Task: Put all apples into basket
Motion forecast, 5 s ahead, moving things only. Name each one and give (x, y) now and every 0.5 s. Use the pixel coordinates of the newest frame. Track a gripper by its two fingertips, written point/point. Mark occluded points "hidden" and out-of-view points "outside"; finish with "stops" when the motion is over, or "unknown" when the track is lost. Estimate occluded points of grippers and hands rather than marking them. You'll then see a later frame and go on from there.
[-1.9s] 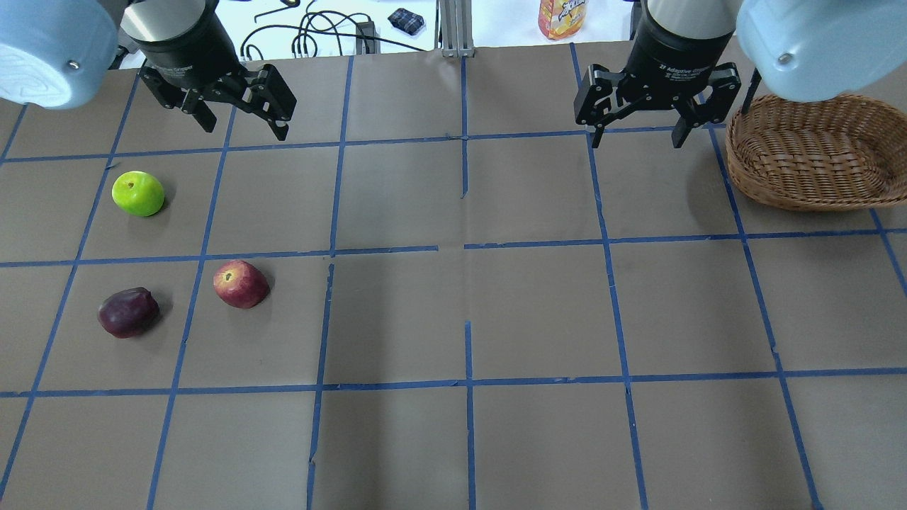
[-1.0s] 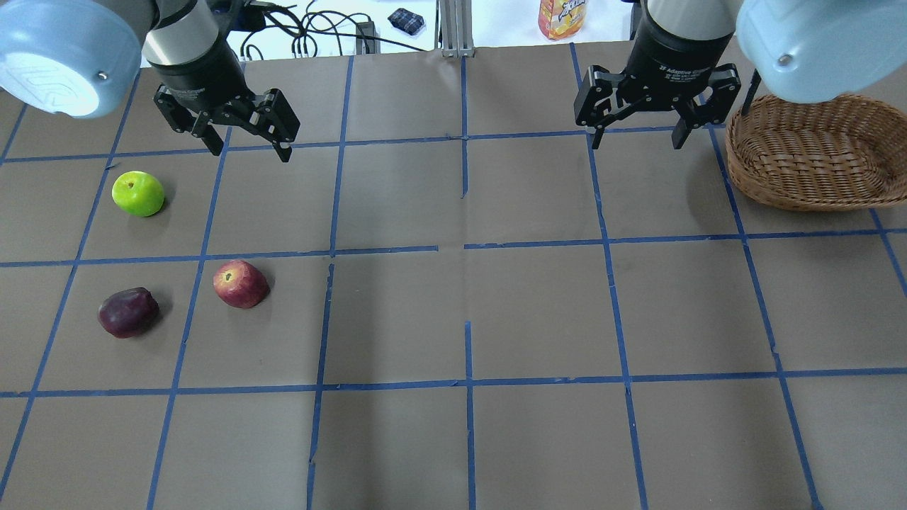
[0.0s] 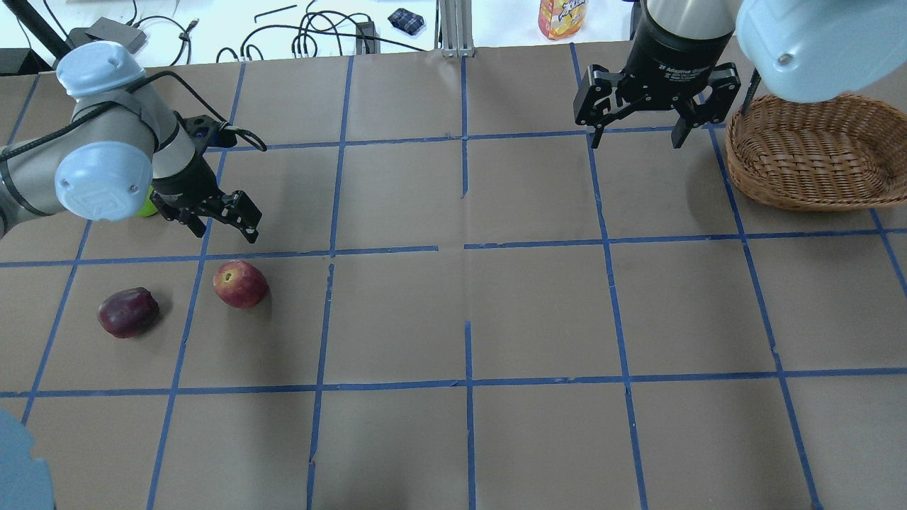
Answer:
red apple: (241, 285) (241, 285) (244, 281) (320, 232) (421, 243) (490, 251) (492, 250) stops
robot's left gripper: (207, 234)/(254, 238) (214, 267)/(261, 267) (225, 281)/(263, 281) (303, 231)/(344, 229) (425, 227)/(467, 225) (471, 249)/(520, 244) (391, 202)/(443, 201) (227, 203)/(275, 215) (130, 245)/(167, 266) (101, 267)/(130, 292) (115, 292)/(141, 316)
robot's right gripper: (595, 143)/(670, 143) (595, 144)/(670, 144) (595, 144)/(670, 144) (596, 143)/(671, 143) (602, 137)/(677, 138) (601, 141)/(675, 142) (585, 144)/(654, 147) (500, 172)/(560, 173) (457, 218)/(510, 217) (466, 254)/(515, 249) (474, 257)/(522, 251)

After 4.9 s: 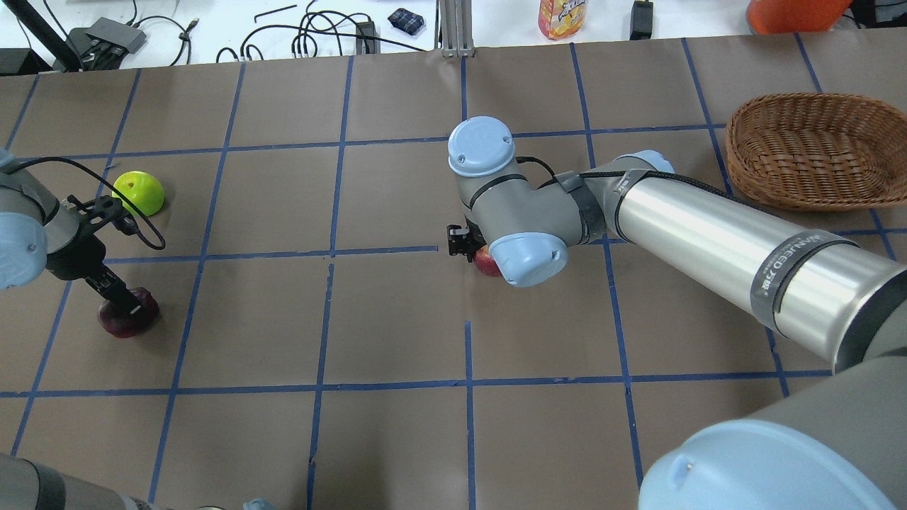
red apple: (496, 254) (499, 251) (513, 235) (662, 178) (793, 140) (839, 147) (830, 168) (828, 176) stops
dark purple apple: (129, 312) (125, 305) (137, 276) (260, 217) (384, 198) (466, 234) (495, 253) stops
robot's left gripper: (116, 290)/(142, 314) (109, 302)/(131, 323) (113, 269)/(139, 288) (211, 199)/(246, 207) (373, 194)/(415, 194) (455, 243)/(497, 237) (466, 256)/(512, 247) (372, 205)/(424, 199) (201, 169)/(246, 175) (114, 167)/(152, 185) (112, 171)/(148, 189)
robot's right gripper: (473, 257)/(521, 252) (477, 255)/(526, 250) (484, 235)/(526, 233) (612, 160)/(659, 160) (776, 141)/(821, 132) (838, 151)/(879, 139) (818, 154)/(863, 139) (711, 131)/(761, 119) (556, 162)/(612, 158) (477, 239)/(531, 241) (472, 260)/(523, 261)

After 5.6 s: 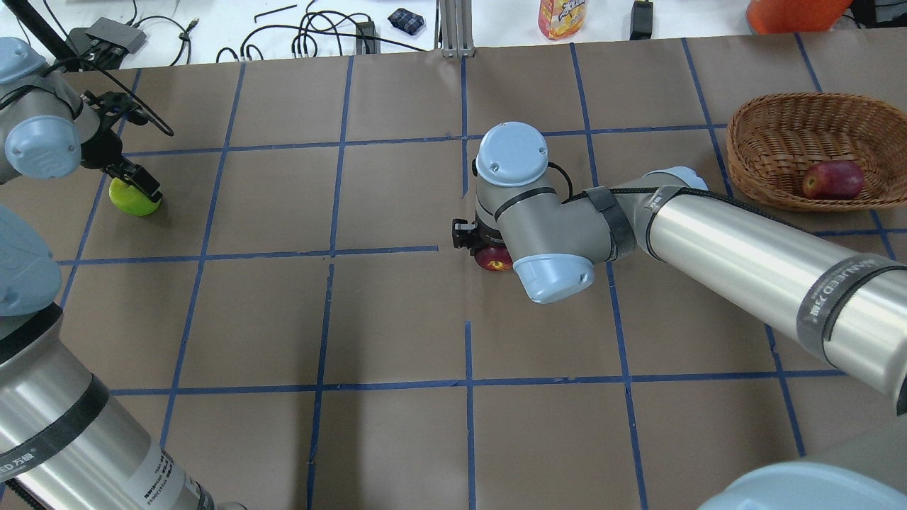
dark purple apple: (495, 248) (588, 186) (725, 137) (762, 133) (774, 140) (785, 146) hidden (788, 144) hidden hidden hidden
green apple: (135, 193) (144, 180) (289, 148) (377, 164) (448, 192) (514, 218) (514, 218) (514, 219) (531, 209) (559, 191) (587, 172)
robot's left gripper: (125, 182)/(157, 198) (132, 173)/(161, 185) (267, 138)/(307, 144) (449, 174)/(494, 174) (486, 217)/(535, 216) (456, 198)/(509, 197) (341, 159)/(395, 165) (257, 152)/(317, 160) (241, 146)/(304, 154) (225, 156)/(292, 163) (223, 157)/(292, 159)
robot's right gripper: (476, 249)/(517, 251) (552, 190)/(595, 191) (715, 147)/(755, 138) (760, 143)/(797, 127) (764, 151)/(808, 133) (688, 157)/(737, 148) (540, 186)/(594, 186) (493, 214)/(545, 213) (490, 216)/(539, 213) (492, 225)/(538, 220) (519, 194)/(564, 190)

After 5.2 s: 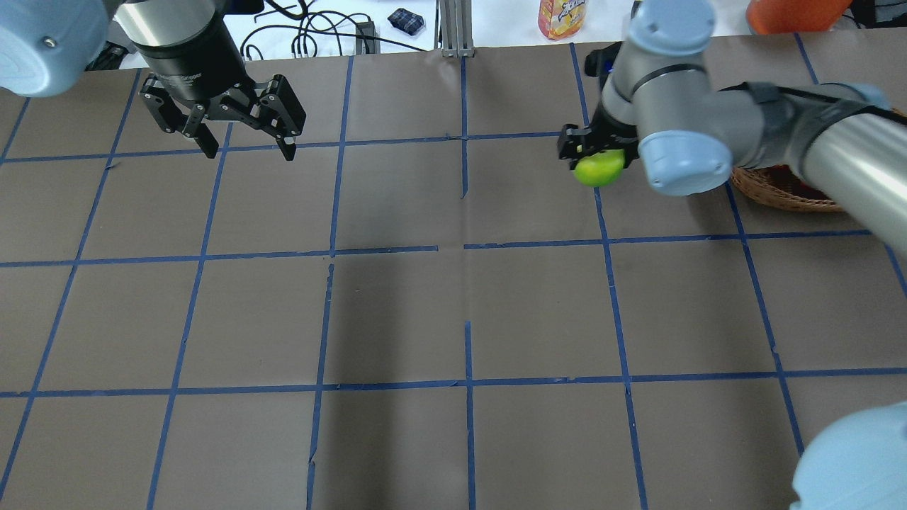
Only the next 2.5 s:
green apple: (599, 164) (676, 156) (753, 148) (830, 140) stops
robot's right gripper: (579, 164)/(627, 162) (768, 127)/(819, 118) (833, 121)/(877, 109) (830, 130)/(879, 118) (775, 102)/(830, 91) (635, 101)/(706, 97)

